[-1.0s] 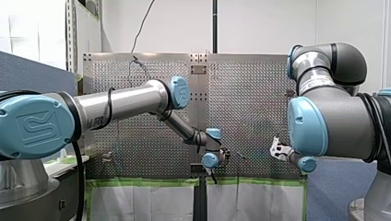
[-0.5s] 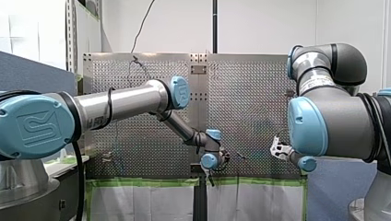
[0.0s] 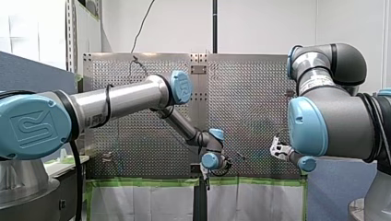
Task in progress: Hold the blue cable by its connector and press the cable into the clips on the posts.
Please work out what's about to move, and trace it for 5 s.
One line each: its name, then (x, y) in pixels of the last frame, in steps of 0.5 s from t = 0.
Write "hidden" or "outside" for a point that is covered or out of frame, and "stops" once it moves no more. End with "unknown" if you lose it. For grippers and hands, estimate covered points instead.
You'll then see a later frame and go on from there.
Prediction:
robot's left gripper: (228, 163) (236, 157) (242, 162) (239, 160) (241, 159) (242, 159) (242, 160) (241, 157) (233, 143) (227, 130) (224, 124)

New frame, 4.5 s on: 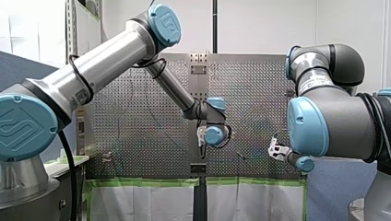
blue cable: (180, 147) (179, 148) (179, 148) (178, 149) (177, 149) (177, 150) (176, 151) stops
robot's left gripper: (227, 130) (224, 124) (221, 118) (216, 112) (208, 106) (200, 96) (195, 107) (188, 133) (183, 144) stops
robot's right gripper: (274, 147) (274, 147) (273, 147) (273, 147) (272, 147) (271, 147) (268, 147) (268, 135) stops

